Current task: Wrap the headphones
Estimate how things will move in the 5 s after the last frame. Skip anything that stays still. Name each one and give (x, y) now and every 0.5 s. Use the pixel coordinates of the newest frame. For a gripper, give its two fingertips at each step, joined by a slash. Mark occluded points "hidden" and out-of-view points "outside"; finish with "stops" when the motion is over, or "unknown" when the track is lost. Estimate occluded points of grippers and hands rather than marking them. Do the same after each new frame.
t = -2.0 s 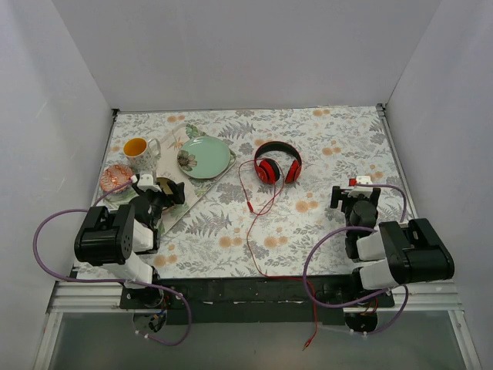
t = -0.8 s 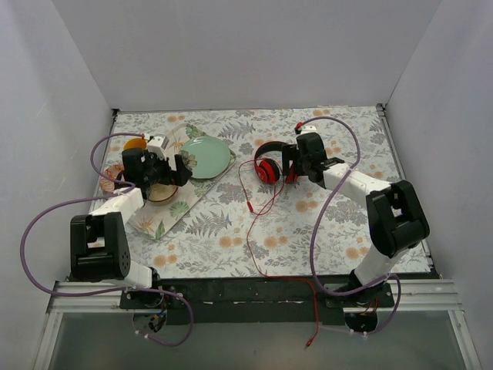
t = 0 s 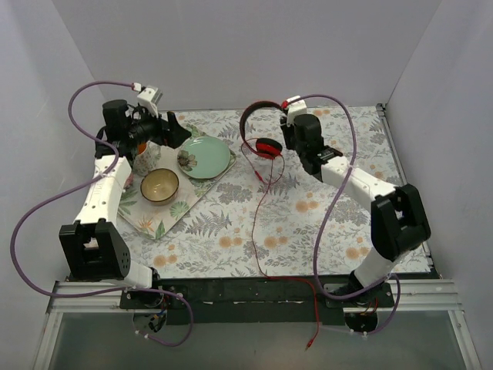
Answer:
red and black headphones: (266, 129) (233, 66) (217, 96) (210, 111) (207, 115) (211, 118) (213, 106) (215, 104) stops
robot's left gripper: (174, 126)/(192, 133) (179, 82)/(200, 98) (177, 80)/(199, 95) (177, 91)/(196, 101) (180, 100)/(182, 101) (193, 108)/(195, 109) (190, 103)/(192, 104) (188, 84)/(190, 85) (188, 87)/(190, 88) (191, 88)/(193, 89) (195, 94)/(197, 95)
robot's right gripper: (287, 133)/(294, 130) (262, 65)/(272, 61) (241, 93)/(249, 87) (235, 104)/(242, 97) (233, 106)/(240, 99) (247, 117)/(263, 91) (266, 142)/(279, 121) (234, 159)/(241, 140) (227, 164)/(230, 145) (209, 151)/(209, 151) (249, 122)/(249, 122)

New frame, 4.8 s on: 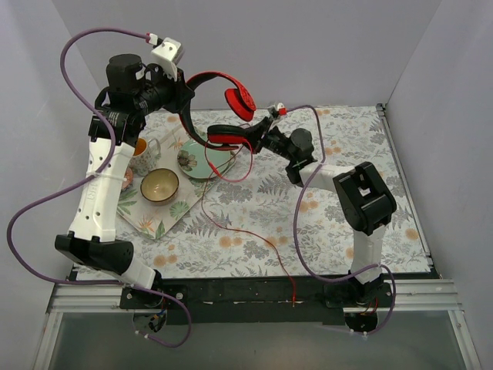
red and black headphones: (217, 110) (217, 100) (201, 62) (193, 46) (189, 35) (182, 17) (180, 9) (180, 10) (181, 11) (182, 17) (186, 55)
robot's left gripper: (193, 92)/(195, 93) (195, 88)/(197, 89) (164, 38)/(167, 39) (156, 27)/(159, 28) (157, 29)/(160, 30) outside outside outside outside (138, 3)/(141, 4) (150, 46)/(152, 47)
robot's right gripper: (232, 133)/(232, 133) (250, 128)/(250, 128) (244, 153)/(248, 149) (231, 189)/(244, 172) (237, 177)/(253, 164) (225, 157)/(239, 151) (207, 158)/(219, 152) (199, 162)/(209, 156) (195, 167)/(202, 165) (201, 187)/(201, 187) (207, 192)/(207, 192)

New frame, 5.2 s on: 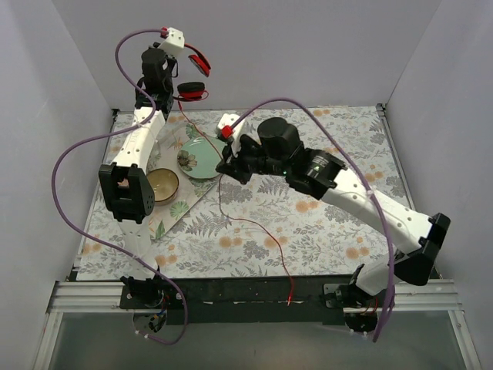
red and black headphones: (188, 72) (205, 107) (229, 142) (236, 156) (239, 159) (248, 147) (252, 100) (247, 68) (235, 41) (214, 33) (208, 72)
robot's left gripper: (153, 58)/(155, 58) (175, 88)/(177, 89) (213, 118)/(214, 119) (221, 133)/(222, 135) (228, 135)/(229, 136) (237, 129)/(238, 130) (232, 71)/(234, 72) (216, 43)/(219, 44) (197, 19)/(200, 20) (175, 18)/(178, 18) (165, 43)/(167, 44)
robot's right gripper: (216, 168)/(216, 168) (263, 105)/(263, 105) (298, 63)/(298, 63) (316, 57)/(316, 57) (320, 59)/(320, 59) (309, 74)/(309, 74) (243, 128)/(244, 127) (227, 142)/(231, 137) (226, 161)/(226, 161) (208, 191)/(208, 191) (212, 197)/(212, 197)

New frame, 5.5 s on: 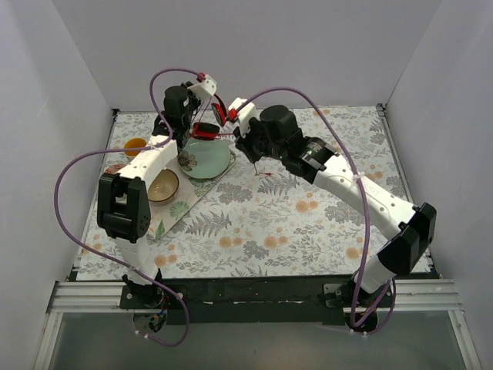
red and black headphones: (206, 116) (225, 140) (239, 154) (248, 126) (252, 101) (250, 90) (241, 79) (225, 68) (210, 93) (215, 133) (232, 146)
robot's left gripper: (180, 92)/(182, 93) (209, 115)/(210, 117) (224, 129)/(225, 131) (229, 102)/(231, 103) (229, 74)/(231, 76) (222, 66)/(224, 67) (219, 60)/(221, 61) (191, 51)/(193, 52) (179, 78)/(181, 79) (189, 111)/(190, 113) (216, 127)/(217, 129)
robot's right gripper: (235, 146)/(235, 146) (278, 98)/(278, 98) (287, 93)/(287, 93) (271, 119)/(272, 119) (247, 137)/(250, 134) (241, 158)/(245, 155) (240, 162)/(240, 162) (208, 181)/(208, 181) (203, 195)/(203, 195) (235, 137)/(235, 137) (259, 117)/(259, 117)

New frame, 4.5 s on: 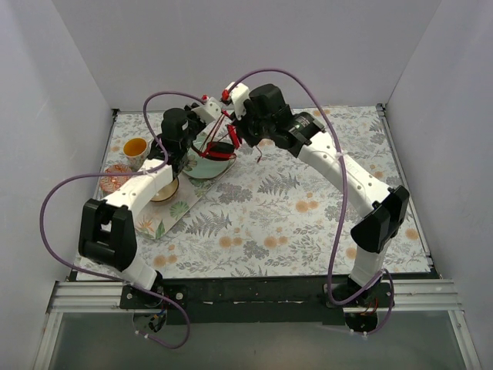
red and black headphones: (215, 136) (233, 147) (244, 147) (245, 132) (241, 127) (237, 130) (237, 134) (237, 132) (242, 127) (235, 145) (240, 167)
robot's left gripper: (191, 112)/(193, 113) (217, 127)/(218, 129) (225, 131)/(227, 132) (225, 117)/(227, 117) (219, 114)/(221, 114) (215, 114)/(217, 115) (216, 117)/(218, 118) (216, 115)/(217, 116) (220, 110)/(222, 110) (208, 147)/(209, 147) (216, 171)/(217, 171)
robot's right gripper: (240, 133)/(240, 133) (259, 117)/(259, 117) (258, 126)/(258, 126) (257, 142)/(259, 140) (260, 152)/(265, 147) (277, 153)/(289, 145) (276, 123)/(290, 114) (273, 117)/(280, 113) (259, 130)/(259, 130) (234, 169)/(234, 169) (239, 193)/(239, 193)

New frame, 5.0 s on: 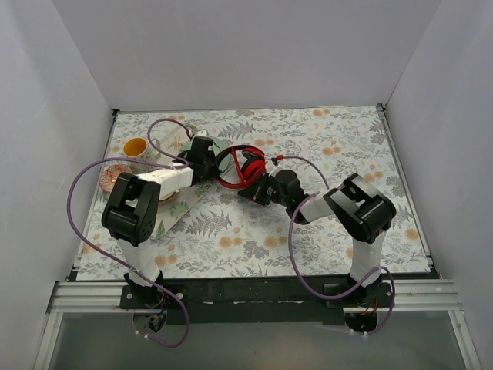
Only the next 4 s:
red and black headphones: (240, 166) (256, 175) (272, 177) (279, 185) stops
green plate: (205, 158) (209, 161) (212, 163) stops
robot's left gripper: (216, 171)/(217, 171) (229, 175)/(231, 175) (247, 173)/(249, 173) (255, 182)/(257, 182) (250, 179)/(257, 179) (247, 177)/(258, 178) (243, 161)/(267, 167) (207, 138)/(231, 149) (149, 158)/(175, 164)
robot's right gripper: (239, 193)/(239, 193) (250, 203)/(250, 203) (262, 205)/(262, 205) (272, 214)/(272, 214) (268, 213)/(271, 216) (267, 214)/(272, 216) (272, 178)/(278, 178) (333, 157)/(348, 162) (354, 158)/(374, 165)

